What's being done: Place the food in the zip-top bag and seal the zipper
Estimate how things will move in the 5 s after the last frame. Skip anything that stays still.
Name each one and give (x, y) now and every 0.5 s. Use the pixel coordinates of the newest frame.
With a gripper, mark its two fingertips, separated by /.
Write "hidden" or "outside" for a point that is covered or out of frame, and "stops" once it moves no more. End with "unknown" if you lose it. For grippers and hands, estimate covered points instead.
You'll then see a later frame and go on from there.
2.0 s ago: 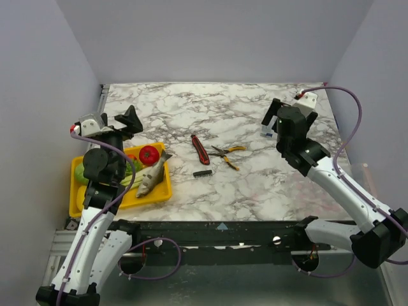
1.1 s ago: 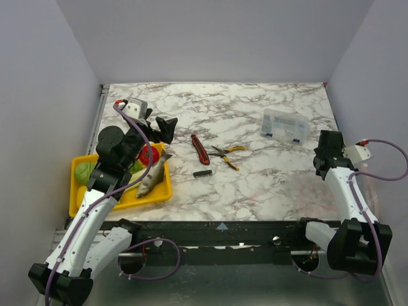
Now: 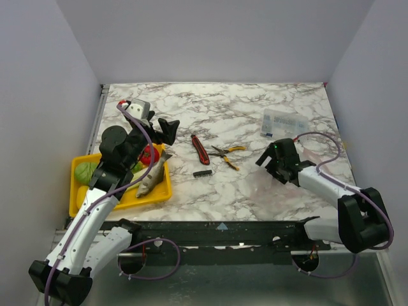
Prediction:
clear zip-top bag: (287, 181) (257, 175) (259, 175) (259, 175) (259, 175) (259, 175) (259, 175) (266, 170) (292, 158) (314, 159) (291, 159)
robot's left gripper: (155, 112)/(179, 120) (155, 112)/(179, 120) (155, 112)/(179, 120) (155, 113)/(179, 121) (155, 113)/(178, 122) (160, 115)/(184, 124) (162, 115)/(185, 125) (164, 116)/(187, 126) (167, 117)/(189, 127) (168, 118)/(190, 128) (178, 126)/(196, 131)
robot's right gripper: (257, 163)/(273, 175) (234, 161)/(252, 170) (258, 143)/(275, 157) (291, 130)/(307, 150) (296, 130)/(314, 145) (277, 140)/(293, 149) (272, 147)/(280, 151) (278, 149)/(278, 149) (316, 124)/(316, 124) (305, 128)/(305, 128) (254, 145)/(254, 145)

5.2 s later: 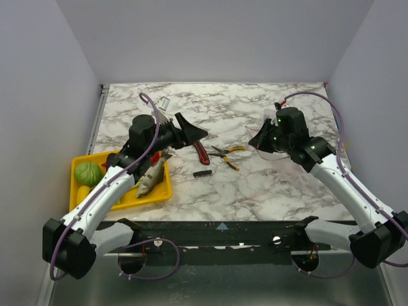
clear zip-top bag: (282, 159) (281, 160) (281, 160) (280, 159) (277, 158) (266, 159) (265, 157) stops
robot's left gripper: (196, 135)/(207, 132) (230, 142)/(236, 133) (243, 143)/(248, 137) (248, 139)/(249, 138) (242, 139)/(242, 139) (243, 130)/(244, 130) (241, 134)/(241, 134) (235, 143)/(245, 139) (221, 149)/(234, 151) (171, 154)/(189, 166) (156, 153)/(174, 163)
robot's right gripper: (250, 143)/(250, 143) (247, 146)/(247, 146) (247, 146)/(247, 146) (246, 148)/(246, 148) (248, 133)/(264, 133) (244, 147)/(261, 143) (257, 141)/(270, 138) (262, 141)/(262, 141) stops

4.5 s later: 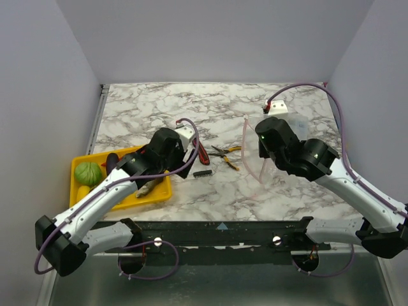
clear zip-top bag: (266, 154) (265, 155) (263, 156) (261, 155) (257, 153) (254, 152) (250, 151) (248, 147) (247, 141) (245, 135) (245, 134)
grey fish: (153, 176) (153, 176) (153, 176) (161, 169) (175, 156) (191, 145) (208, 135) (219, 136) (227, 141) (235, 146) (241, 146)
robot's left gripper: (172, 154)/(190, 166) (156, 153)/(174, 163) (163, 154)/(173, 159) (166, 156)/(167, 156) (166, 137)/(167, 137) (192, 128)/(192, 129) (199, 117)/(199, 117) (200, 108)/(201, 108) (215, 113)/(215, 113) (225, 127)/(225, 127) (227, 140)/(237, 139)
robot's right gripper: (262, 141)/(262, 141) (261, 142)/(261, 142) (259, 143)/(259, 143) (257, 144)/(257, 144) (252, 141)/(252, 141) (245, 142)/(245, 142) (244, 139)/(244, 139) (242, 139)/(242, 139) (248, 130)/(248, 130) (248, 128)/(248, 128) (260, 118)/(260, 118)

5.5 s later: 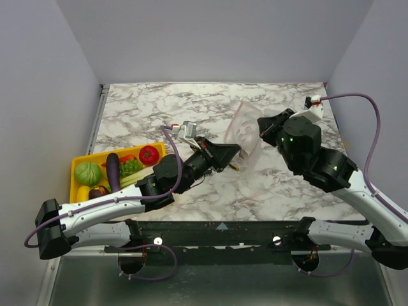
clear zip-top bag: (245, 136) (256, 142) (268, 143) (264, 147) (260, 149) (259, 149) (258, 149) (255, 149) stops
grey fish: (245, 142) (252, 147) (266, 152) (261, 156) (257, 158) (256, 158) (255, 158) (253, 157) stops
green grapes: (131, 168) (131, 168) hidden hidden (131, 168) (131, 168) (131, 169) (134, 172) (141, 173) stops
orange-red carrot: (122, 161) (122, 161) (122, 161) (122, 161) (122, 161) (122, 161) (123, 162) (124, 172) (129, 184) (133, 183) (133, 183)
robot's left gripper: (239, 146)/(239, 146) (218, 143)/(230, 149) (169, 153)/(189, 154) (141, 177)/(154, 161) (132, 190)/(131, 169) (133, 186)/(131, 174) (131, 183)/(131, 179) (131, 174)/(131, 169) (129, 174)/(130, 169) (129, 189)/(130, 173) (123, 189)/(124, 170)
robot's right gripper: (260, 119)/(260, 119) (264, 122)/(264, 122) (278, 127)/(278, 127) (270, 131)/(270, 131) (268, 131)/(268, 131) (266, 131)/(266, 131) (266, 131)/(266, 131) (262, 130)/(262, 130) stops

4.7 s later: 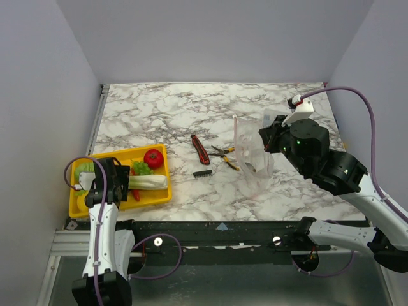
clear zip-top bag: (254, 150) (253, 150) (251, 150) (249, 150) (247, 150) (244, 151) (241, 151) stops
grey fish: (252, 157) (251, 157) (249, 157) (247, 157) (244, 158) (241, 160) (238, 160) (237, 160) stops
celery bunch: (134, 182) (133, 183) (147, 163) (163, 140) (178, 122) (195, 123) (219, 123) (236, 124) (227, 130) (221, 149) (218, 147)
robot's left gripper: (125, 188)/(127, 169) (123, 188)/(123, 176) (119, 171)/(120, 170) (135, 133)/(136, 132) (179, 123)/(180, 124) (202, 123)/(203, 126) (221, 121)/(221, 124) (239, 125)/(240, 127) (221, 120)/(233, 135) (208, 130)/(221, 144) (200, 128)/(221, 143)
robot's right gripper: (261, 129)/(261, 129) (260, 129)/(260, 129) (259, 129)/(259, 129) (254, 129)/(254, 129) (250, 129)/(250, 129) (248, 128)/(248, 128) stops

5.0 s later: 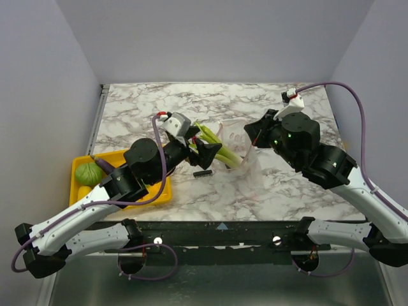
clear zip-top bag: (240, 152) (242, 155) (241, 156) (240, 156) (240, 156) (240, 156) (241, 157) (240, 158) (238, 159) stops
grey fish: (236, 157) (238, 159) (238, 159) (238, 159) (238, 159) (239, 160) (239, 160) (238, 160) (237, 162) (235, 164) (233, 166)
celery bunch: (218, 147) (219, 161) (218, 167) (218, 172) (218, 176) (217, 178) (215, 177) (215, 177) (214, 176) (214, 171) (217, 167)
robot's left gripper: (200, 128)/(221, 143) (187, 138)/(211, 138) (177, 159)/(199, 149) (177, 172)/(195, 162) (200, 169)/(208, 165) (203, 149)/(203, 149) (217, 138)/(217, 138) (196, 161)/(212, 174) (205, 191)/(213, 203) (208, 189)/(210, 191) (215, 180)/(217, 182)
robot's right gripper: (246, 126)/(246, 126) (242, 128)/(242, 128) (241, 133)/(241, 133) (244, 134)/(244, 134) (243, 135)/(243, 135) (245, 136)/(245, 136) (246, 136)/(246, 136) (242, 139)/(242, 139) (240, 140)/(240, 140) (238, 140)/(238, 140) (237, 140)/(237, 140)

